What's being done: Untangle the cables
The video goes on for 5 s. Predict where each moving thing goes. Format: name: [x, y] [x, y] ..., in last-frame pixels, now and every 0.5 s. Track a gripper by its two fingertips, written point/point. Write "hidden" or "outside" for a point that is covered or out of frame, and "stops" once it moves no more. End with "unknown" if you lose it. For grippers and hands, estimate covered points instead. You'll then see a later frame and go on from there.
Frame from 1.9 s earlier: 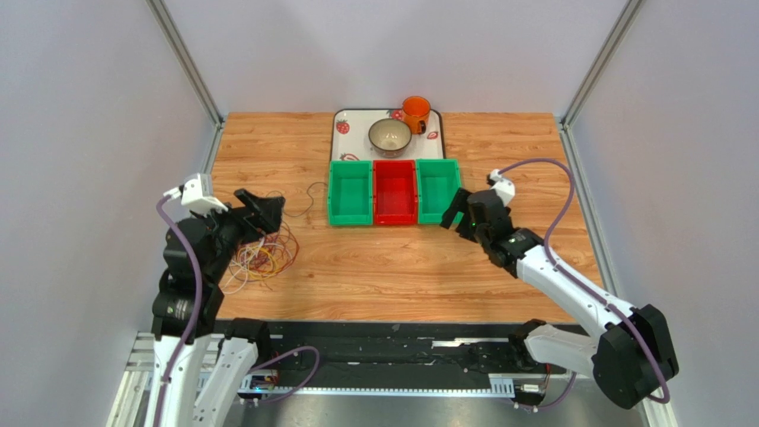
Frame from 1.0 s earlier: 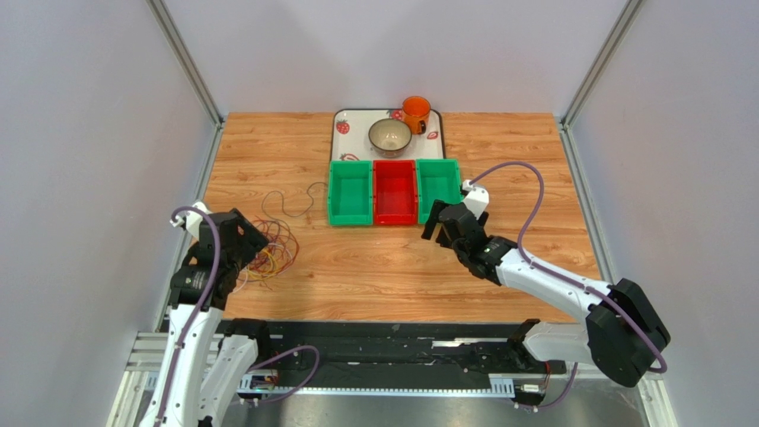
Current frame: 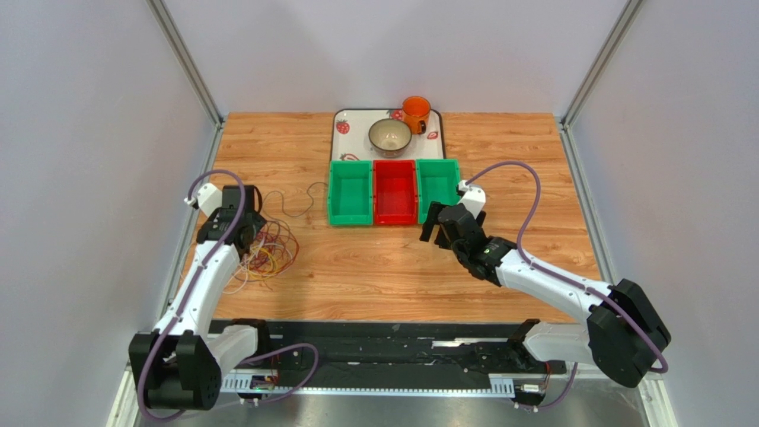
dark red cable: [273, 244] [273, 244] [273, 244] [266, 236] [271, 234] [275, 231] [284, 231] [296, 232] [318, 242] [345, 256] [354, 255]
yellow cable: [268, 257] [268, 257] [268, 257] [257, 250] [264, 252] [269, 256] [271, 258] [275, 258] [299, 259] [338, 266] [350, 270]
bright red cable: [268, 246] [268, 246] [266, 243] [257, 222] [264, 225] [266, 234] [271, 239] [280, 244] [302, 250] [330, 257] [343, 259]
white and purple cable bundle: [255, 257] [255, 257] [255, 257] [249, 255] [249, 255] [249, 256] [248, 257] [243, 257] [236, 257] stops
robot's left gripper: [235, 241]/[251, 223] [238, 240]/[250, 226] [247, 227]/[247, 227] [220, 170]/[220, 170] [258, 196]/[258, 196] [280, 216]/[280, 216] [280, 220]/[281, 220] [274, 249]/[292, 235] [290, 250]/[305, 237] [293, 258]/[308, 244] [313, 261]/[327, 249]
robot's right gripper: [425, 226]/[455, 232] [424, 226]/[454, 232] [422, 227]/[452, 232] [418, 227]/[447, 230] [346, 236]/[367, 220] [294, 247]/[310, 234] [292, 240]/[292, 240] [312, 235]/[312, 235] [330, 235]/[330, 235] [339, 226]/[339, 226] [350, 215]/[350, 215]

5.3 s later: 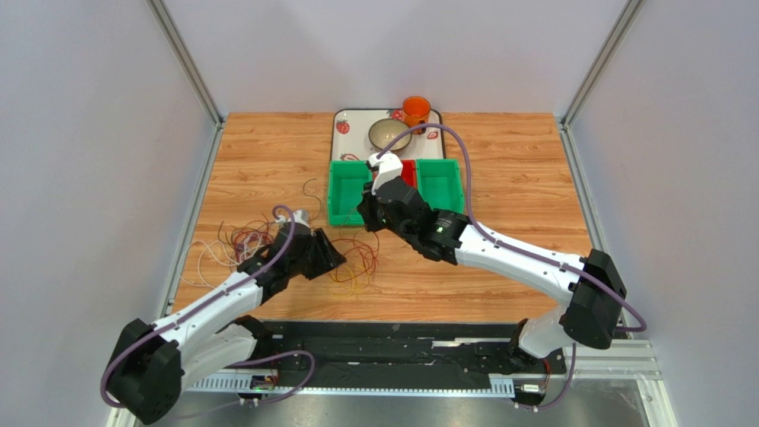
dark red cable: [359, 253] [371, 242] [377, 233] [378, 232] [399, 213] [442, 203] [440, 201] [434, 208] [436, 204] [439, 191] [440, 187]
yellow cable: [351, 268] [359, 260] hidden hidden [370, 244] [372, 240] [333, 246] [296, 250] [285, 255] stops
bright red cable: [347, 257] [358, 252] [354, 248] [358, 248] [354, 246] [349, 246] [308, 243] [281, 240] stops
robot's left gripper: [332, 266]/[345, 259] [345, 268]/[367, 269] [376, 257]/[400, 261] [379, 254]/[379, 254] [340, 254]/[340, 254] [285, 233]/[285, 233] [281, 231]/[281, 231] [229, 198]/[229, 198] [258, 237]/[258, 237] [259, 240]/[259, 240] [264, 240]/[264, 240]
robot's right gripper: [360, 207]/[360, 207] [374, 194]/[374, 194] [381, 195]/[381, 195] [381, 198]/[381, 198] [411, 166]/[411, 166] [465, 153]/[465, 153] [461, 155]/[461, 155] [452, 164]/[452, 164] [446, 167]/[446, 167] [446, 148]/[446, 148] [439, 145]/[439, 145]

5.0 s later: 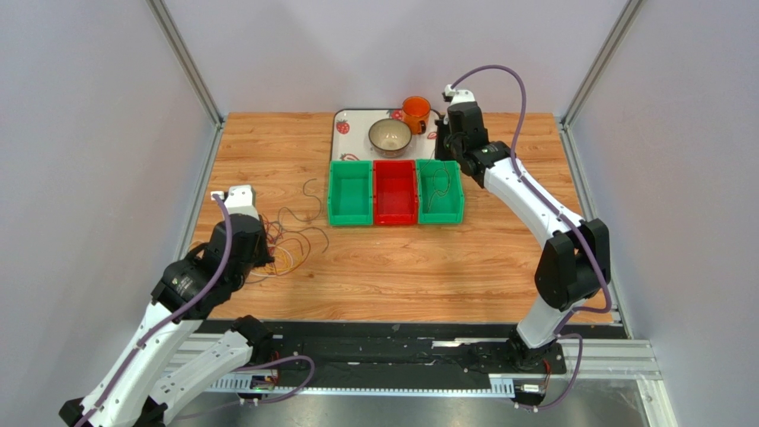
yellow cable: [286, 254] [286, 254] [286, 254] [286, 254] [286, 253] [288, 251] [289, 249] [292, 251] [297, 252] [303, 250] [309, 249]
bright red cable: [283, 244] [283, 244] [283, 244] [283, 244] [282, 240] [278, 224] [277, 215] [278, 213] [277, 210] [312, 191] [366, 161]
robot's left gripper: [264, 240]/[264, 240] [264, 240]/[264, 240] [265, 240]/[265, 240] [265, 240]/[265, 240] [264, 239]/[264, 239] [241, 176]/[241, 176] [254, 168]/[254, 168] [248, 158]/[248, 158] [247, 154]/[247, 154] [239, 151]/[239, 151] [259, 199]/[292, 190]
robot's right gripper: [439, 145]/[439, 145] [454, 141]/[454, 141] [440, 155]/[440, 155] [437, 158]/[451, 160] [401, 214]/[414, 213] [329, 249]/[341, 244] [302, 246]/[315, 235] [278, 249]/[289, 235] [270, 227]/[282, 214] [284, 224]/[284, 224] [315, 177]/[315, 177]

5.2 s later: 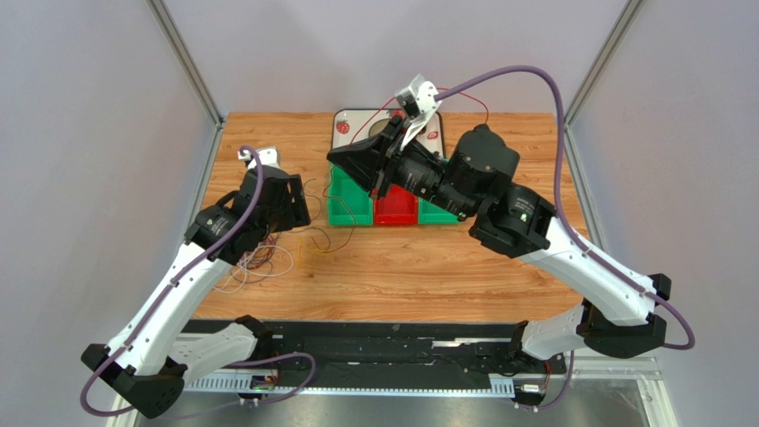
yellow cable: [311, 249] [340, 253] [379, 258] [401, 263] [398, 265] [395, 267] [396, 266] [396, 267] [391, 268] stops
bright red cable: [385, 151] [375, 143] [404, 153] [427, 179] [440, 194] [443, 197] [445, 200] [452, 203] [460, 223] [459, 251] [454, 262]
robot's left gripper: [276, 215]/[306, 210] [266, 242]/[295, 237] [314, 266]/[340, 261] [357, 260]/[380, 263] [377, 250]/[389, 252] [368, 255]/[385, 257] [373, 261]/[381, 261] [384, 261]/[384, 261] [371, 242]/[371, 242] [355, 210]/[376, 213] [363, 255]/[380, 260]
robot's right gripper: [330, 152]/[330, 152] [363, 93]/[363, 93] [385, 102]/[385, 102] [418, 118]/[418, 118] [435, 125]/[435, 125] [440, 131]/[440, 131] [440, 135]/[440, 135] [450, 138]/[450, 138] [461, 160]/[461, 160] [460, 193]/[460, 193] [438, 235]/[438, 235]

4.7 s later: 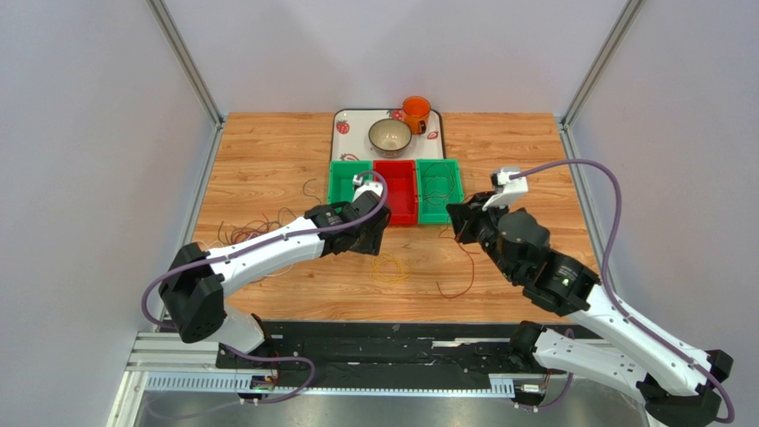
yellow cable: [389, 269] [389, 269] [389, 270] [386, 272] [371, 259] [337, 202] [353, 202] stops
bright red cable: [457, 261] [453, 263] hidden hidden hidden hidden hidden hidden [446, 261] [399, 208] [407, 189]
robot's left gripper: [354, 240]/[374, 245] [367, 258]/[383, 263] [372, 265]/[385, 269] [377, 264]/[377, 264] [363, 237]/[363, 237] [332, 172]/[332, 172] [335, 170]/[341, 171] [288, 201]/[325, 206] [256, 239]/[294, 240] stops
robot's right gripper: [449, 206]/[449, 206] [436, 242]/[436, 242] [429, 244]/[429, 244] [429, 245]/[429, 245] [434, 245]/[434, 245] [434, 244]/[434, 244] [433, 245]/[433, 245] [434, 244]/[434, 244] [417, 211]/[417, 211] [399, 143]/[399, 143] [401, 118]/[401, 118]

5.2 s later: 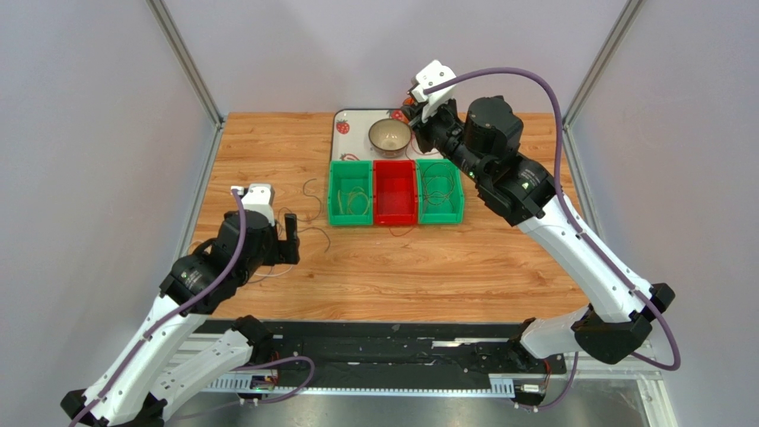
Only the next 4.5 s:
bright red cable: [410, 181] [410, 160] [400, 140] [398, 143] [395, 147] [393, 161] [396, 182] [398, 189] [398, 195] [395, 199]
robot's right gripper: [405, 107]/[405, 107] [386, 102]/[386, 102] [377, 92]/[377, 92] [376, 88]/[376, 88] [376, 93]/[376, 93] [376, 112]/[376, 112] [379, 134]/[379, 134] [401, 147]/[401, 147] [387, 159]/[387, 159] [382, 169]/[382, 169]

